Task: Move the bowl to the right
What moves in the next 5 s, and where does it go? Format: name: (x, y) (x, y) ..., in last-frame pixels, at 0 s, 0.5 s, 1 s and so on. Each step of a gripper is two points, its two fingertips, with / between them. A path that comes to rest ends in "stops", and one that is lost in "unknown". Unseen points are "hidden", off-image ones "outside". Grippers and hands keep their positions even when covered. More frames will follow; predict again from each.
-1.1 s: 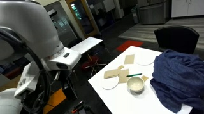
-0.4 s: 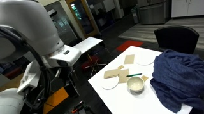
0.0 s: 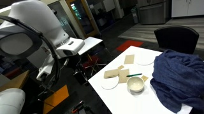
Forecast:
gripper: (88, 84)/(85, 73) (103, 79)/(100, 68) (120, 82)/(116, 70) (129, 87)/(125, 75) (132, 94)/(129, 82) (132, 94)/(129, 82) (132, 93)/(130, 82) (135, 91)/(132, 80) (139, 94)/(137, 82) (137, 93)/(135, 82) (137, 91)/(136, 87)

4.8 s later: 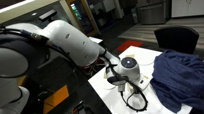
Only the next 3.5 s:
cream bowl: (136, 85) hidden hidden hidden hidden (149, 100) stops
gripper: (137, 92)/(136, 85) (138, 91)/(138, 89) (143, 96)/(142, 95) (149, 107)/(148, 105) outside/(148, 110) outside/(146, 104) (142, 110)/(138, 93) (129, 90)/(123, 77)

